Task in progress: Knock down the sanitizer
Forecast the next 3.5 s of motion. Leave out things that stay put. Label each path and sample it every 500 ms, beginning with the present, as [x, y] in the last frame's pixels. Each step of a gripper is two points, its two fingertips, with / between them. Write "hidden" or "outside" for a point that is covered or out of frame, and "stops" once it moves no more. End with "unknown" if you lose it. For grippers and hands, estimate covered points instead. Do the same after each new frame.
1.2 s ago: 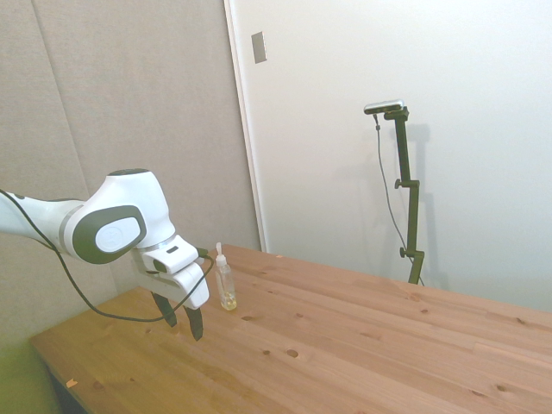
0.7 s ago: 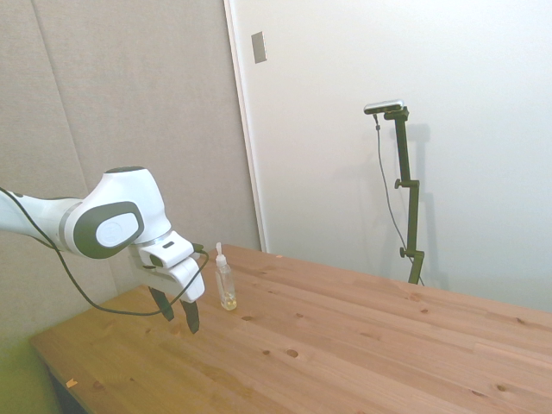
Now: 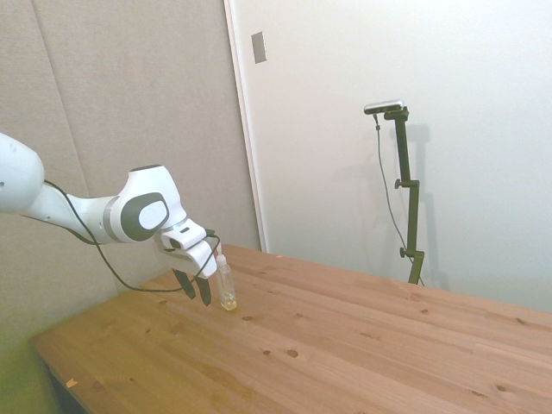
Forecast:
clear sanitizer bottle: [225, 281] [225, 281] [237, 283] [248, 285] [260, 286] stops
gripper: [209, 302]/[192, 295] [210, 288]/[201, 285] [217, 278]/[217, 278] [244, 265]/[244, 265] [251, 263]/[251, 263] [225, 272]/[225, 272] [207, 276]/[204, 275] [200, 289]/[190, 285]

